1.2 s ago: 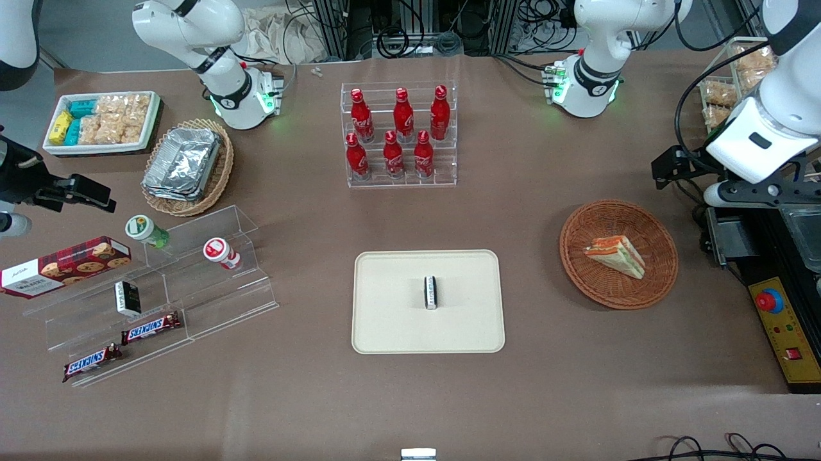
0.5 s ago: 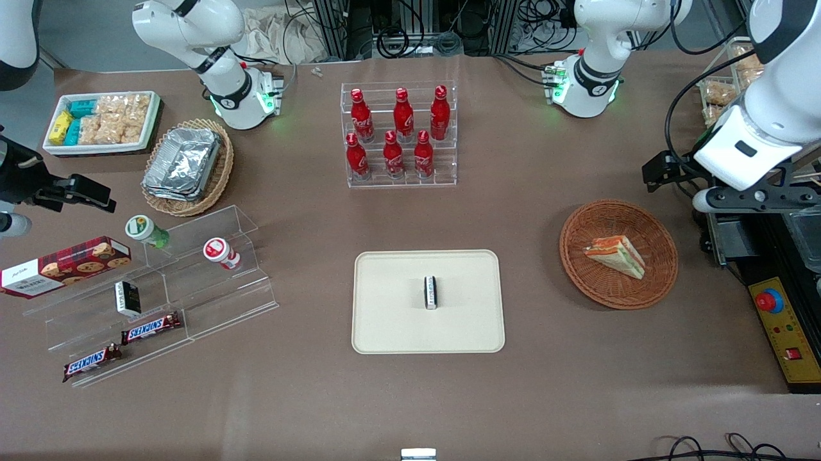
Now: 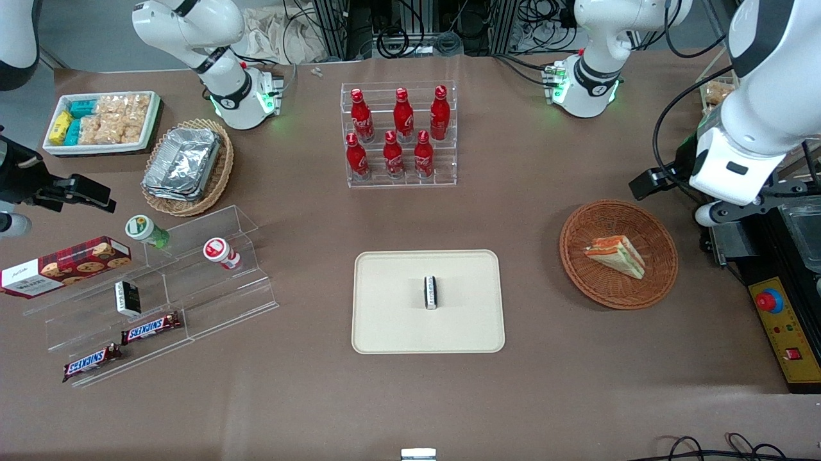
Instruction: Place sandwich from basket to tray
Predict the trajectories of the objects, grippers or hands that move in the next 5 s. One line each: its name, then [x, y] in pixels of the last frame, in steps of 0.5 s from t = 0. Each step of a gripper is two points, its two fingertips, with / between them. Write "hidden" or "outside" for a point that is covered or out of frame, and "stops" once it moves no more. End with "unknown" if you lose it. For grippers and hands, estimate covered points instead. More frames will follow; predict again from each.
triangular sandwich: [617, 256] [617, 256] [617, 256] [617, 256] [617, 256] [618, 255] [588, 258] [537, 266] [497, 274] [486, 283] [481, 286]
gripper: [638, 198]/[685, 182] [635, 227]/[669, 201] [620, 241]/[646, 215] [605, 259]/[624, 230] [606, 266]/[621, 237] [611, 264]/[617, 252] [608, 227]/[614, 223] [543, 228]/[551, 227] [485, 253]/[492, 254] [478, 264]/[485, 265] [474, 270]/[483, 272]

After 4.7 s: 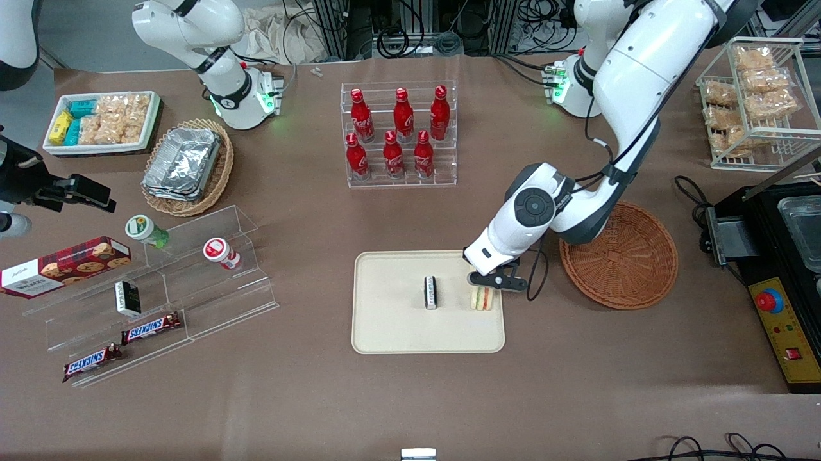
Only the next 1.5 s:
gripper: [476, 267]/[483, 268] [469, 271]/[486, 273] [473, 267]/[510, 269] [552, 209]/[599, 210]

